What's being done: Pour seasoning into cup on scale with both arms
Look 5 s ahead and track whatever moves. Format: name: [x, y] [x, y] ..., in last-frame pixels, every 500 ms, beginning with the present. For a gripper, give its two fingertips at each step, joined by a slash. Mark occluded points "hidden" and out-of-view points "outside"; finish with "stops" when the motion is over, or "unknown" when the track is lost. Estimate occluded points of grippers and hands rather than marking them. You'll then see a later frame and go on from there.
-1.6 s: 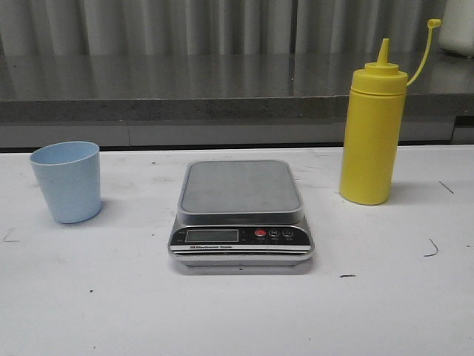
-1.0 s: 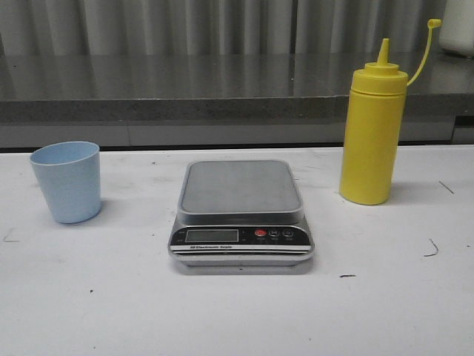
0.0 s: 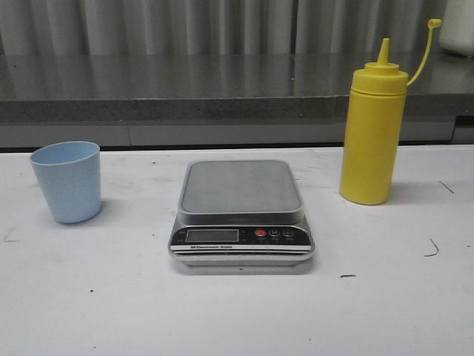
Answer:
light blue cup: [67, 182] [67, 182] [67, 182] [67, 182] [67, 182] [67, 182] [68, 179] [71, 167] [138, 116] [225, 111] [231, 134]
robot's left gripper: outside outside outside outside outside/[13, 129] [18, 177]/[62, 173] [40, 181]/[50, 181] [44, 166]/[47, 166] [134, 66]/[136, 66] [206, 92]/[208, 92] [211, 118]/[213, 118]

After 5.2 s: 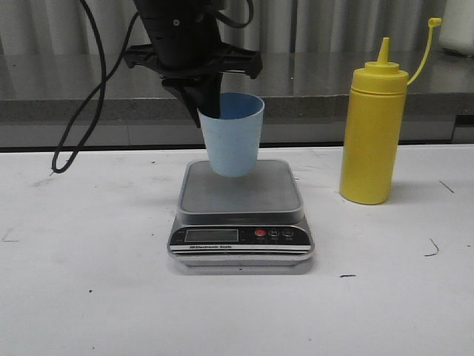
light blue cup: [232, 134] [233, 144] [231, 147] stops
robot's left gripper: [212, 117]/[214, 117] [213, 128]/[216, 128] [201, 129]/[232, 129] [142, 2]/outside outside outside outside stops
robot's right gripper: outside outside outside outside outside outside outside outside outside [458, 94]/outside [402, 151]/[459, 143]

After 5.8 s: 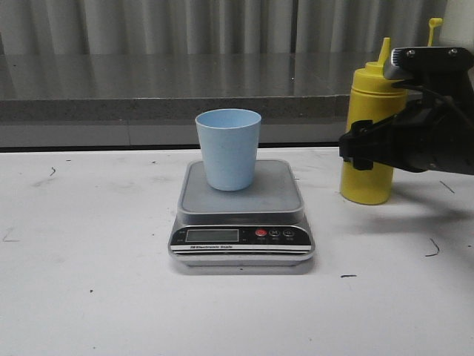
yellow squeeze bottle: [374, 131] [375, 108] [377, 86] [378, 63] [368, 52] [358, 40] [349, 30] [344, 26] [343, 30] [413, 52] [415, 83]
robot's right gripper: [350, 143]/[395, 138] [333, 146]/[370, 142] [342, 133]/[377, 122] [366, 102]/[379, 69] [360, 82]/[357, 42] [348, 61]/[328, 23] [366, 39]/[343, 2] [362, 37]/outside [342, 57]/[347, 14] [397, 86]/[429, 60] [379, 109]/[415, 95]

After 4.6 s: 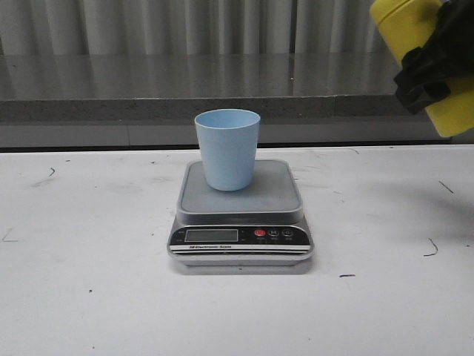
yellow squeeze bottle: [432, 57] [411, 90] [396, 117] [399, 127] [401, 136] [402, 137] stops
robot's right gripper: [407, 90]/[444, 68] [374, 120]/[409, 108] [360, 141]/[394, 132] [359, 154]/[393, 145] [362, 163]/[403, 155] [397, 181]/[445, 173] [467, 185]/outside outside outside outside outside

